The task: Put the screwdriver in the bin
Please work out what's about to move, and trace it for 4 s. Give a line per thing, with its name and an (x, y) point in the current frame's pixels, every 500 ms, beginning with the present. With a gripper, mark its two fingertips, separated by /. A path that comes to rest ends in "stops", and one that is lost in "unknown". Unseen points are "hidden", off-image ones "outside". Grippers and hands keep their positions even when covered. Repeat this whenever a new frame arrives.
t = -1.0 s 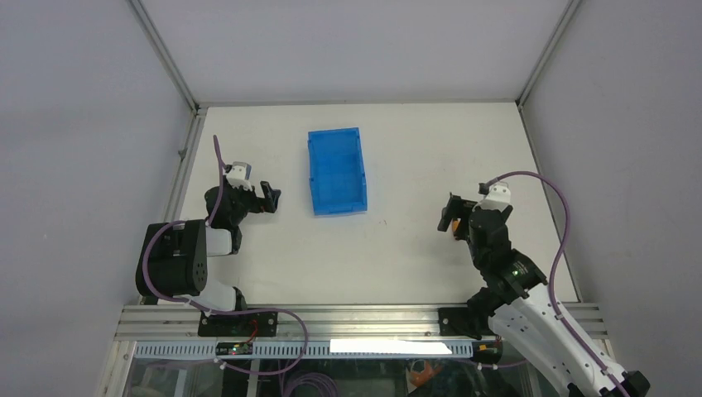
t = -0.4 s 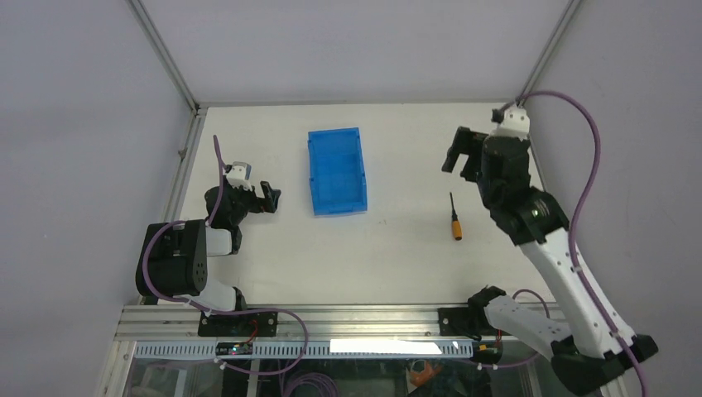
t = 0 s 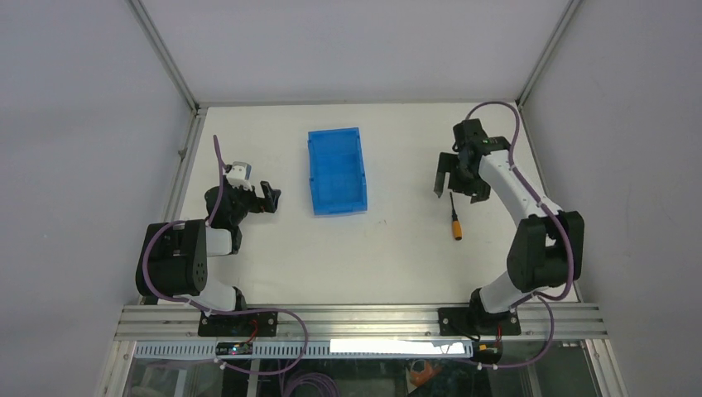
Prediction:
orange-handled screwdriver: (454, 217) (454, 216) (462, 178) (408, 146) (339, 161) (344, 179) stops
robot's right gripper: (441, 195)/(471, 200) (450, 224)/(457, 225) (460, 186)/(462, 186) (394, 142)/(397, 142) (336, 166)/(339, 165) (340, 186)/(349, 185) (325, 165)/(345, 162) (353, 161)/(385, 152) (405, 201)/(438, 196)

